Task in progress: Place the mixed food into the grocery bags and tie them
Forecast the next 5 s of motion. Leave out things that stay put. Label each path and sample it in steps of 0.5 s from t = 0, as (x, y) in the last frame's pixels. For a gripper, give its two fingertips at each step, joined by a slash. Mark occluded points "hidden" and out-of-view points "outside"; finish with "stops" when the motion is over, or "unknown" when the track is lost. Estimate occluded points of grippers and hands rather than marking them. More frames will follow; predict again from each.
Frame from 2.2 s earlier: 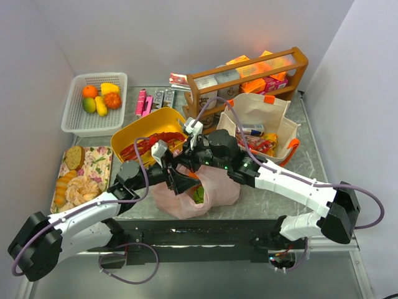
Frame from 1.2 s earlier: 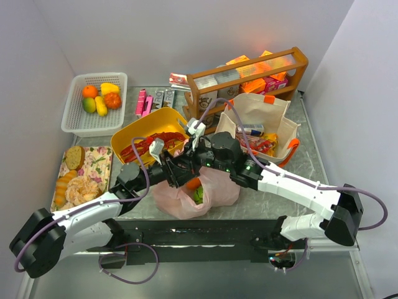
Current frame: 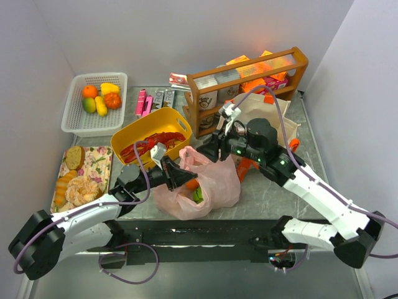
robot's left gripper: (197, 174)/(197, 174) (198, 176)/(198, 176) (199, 175)/(199, 175) (193, 168)/(199, 182) (188, 158)/(197, 174) (179, 149)/(191, 166) (187, 159)/(196, 177) (180, 171)/(189, 183) (177, 178)/(187, 189) (179, 181)/(188, 190) (185, 183)/(185, 183)
robot's right gripper: (196, 148)/(202, 142) (189, 148)/(196, 143) (187, 152)/(191, 149) (192, 151)/(192, 151) (192, 150)/(192, 150) (192, 149)/(192, 149) (193, 149)/(193, 149) (193, 150)/(193, 150) (194, 150)/(194, 150) (194, 150)/(194, 150) (197, 147)/(197, 147)

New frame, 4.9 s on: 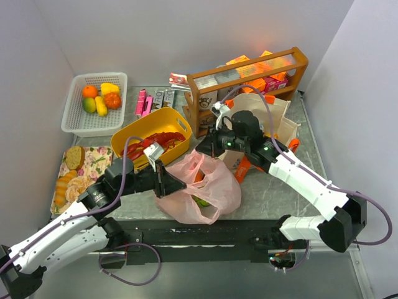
robot's left gripper: (186, 185)/(186, 185) (185, 163)/(185, 163) (190, 158)/(190, 158) (189, 156)/(189, 156) (188, 157)/(190, 158) (184, 157)/(197, 169) (192, 165)/(202, 175) (198, 171)/(198, 171) (194, 172)/(194, 172) stops
robot's right gripper: (196, 148)/(196, 148) (203, 149)/(203, 149) (190, 173)/(190, 173) (190, 180)/(190, 180) (199, 179)/(199, 179) (200, 181)/(200, 181) (201, 182)/(201, 182) (197, 186)/(207, 176) (201, 184)/(213, 166) (203, 187)/(211, 165) (203, 189)/(211, 168)

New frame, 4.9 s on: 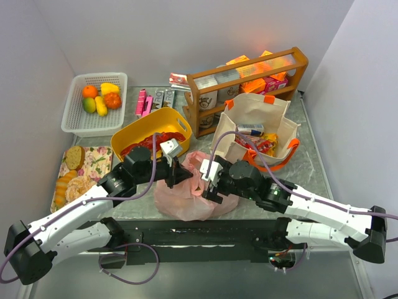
robot's left gripper: (192, 174)/(192, 174) (194, 177)/(194, 177) (195, 171)/(195, 171) (194, 167)/(194, 167) (188, 168)/(188, 168) stops
robot's right gripper: (204, 190)/(211, 168) (205, 178)/(210, 168) (209, 174)/(209, 174) (205, 184)/(206, 182) (209, 166)/(212, 161) (194, 166)/(196, 164) (190, 179)/(191, 176) (190, 186)/(191, 180) (184, 183)/(186, 176) (182, 183)/(186, 174) (183, 177)/(183, 177)

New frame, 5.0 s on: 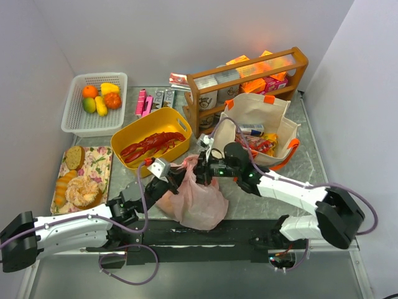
pink plastic bag: (194, 197) (198, 194) (203, 193) (207, 192) (211, 188) (218, 182) (217, 182) (217, 185) (216, 187) (213, 188) (213, 189)
robot's left gripper: (188, 166)/(188, 166) (191, 172)/(191, 172) (192, 173)/(195, 178) (192, 173)/(192, 173) (189, 174)/(189, 174) (185, 173)/(185, 173) (188, 172)/(188, 172) (186, 168)/(195, 180) (194, 161)/(208, 178) (206, 168)/(206, 168) (204, 171)/(204, 171)
robot's right gripper: (184, 177)/(184, 177) (196, 176)/(196, 176) (204, 173)/(204, 173) (211, 171)/(211, 171) (218, 166)/(218, 166) (227, 160)/(227, 160) (219, 156)/(219, 156) (214, 165)/(214, 165) (213, 166)/(213, 166) (216, 172)/(222, 165) (210, 172)/(212, 170)

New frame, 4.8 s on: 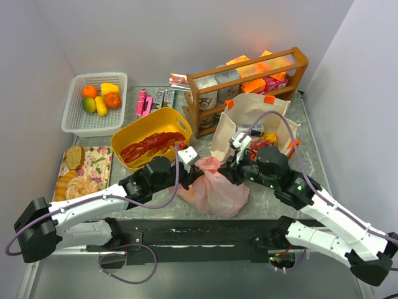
pink plastic bag: (213, 189) (213, 190) (213, 190) (213, 190) (214, 190) (215, 188) (216, 186) (215, 181) (209, 176) (202, 177) (206, 177)
robot's left gripper: (204, 171)/(204, 171) (204, 172)/(204, 172) (205, 173)/(205, 173) (205, 174)/(205, 174) (204, 173)/(204, 175) (182, 156)/(197, 172) (189, 172)/(191, 174) (189, 170)/(189, 170) (171, 171)/(171, 171) (157, 177)/(157, 177) (161, 178)/(161, 178)
robot's right gripper: (217, 169)/(219, 167) (208, 172)/(210, 169) (206, 169)/(209, 166) (208, 170)/(211, 165) (211, 170)/(211, 170) (219, 163)/(219, 163) (222, 165)/(222, 165) (237, 160)/(237, 160) (245, 156)/(245, 156) stops

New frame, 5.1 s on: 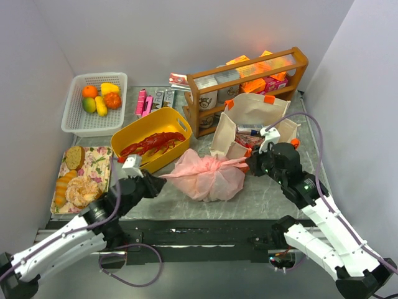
pink plastic bag: (208, 176) (205, 180) (203, 182) (201, 183) (219, 117) (234, 111) (249, 121) (257, 130) stops
robot's left gripper: (162, 179)/(165, 179) (152, 163)/(170, 165) (145, 150)/(163, 150) (136, 146)/(156, 147) (123, 144)/(145, 144) (124, 145)/(145, 145) (125, 145)/(146, 146) (126, 145)/(147, 147) (127, 146)/(148, 147) (130, 140)/(149, 138) (101, 127)/(121, 124)
robot's right gripper: (247, 159)/(250, 158) (227, 172)/(242, 155) (196, 180)/(207, 161) (203, 179)/(203, 178) (211, 119)/(211, 119) (254, 94)/(254, 94) (274, 120)/(274, 120) (256, 134)/(256, 134) (249, 141)/(262, 138) (246, 121)/(266, 117) (274, 128)/(296, 128)

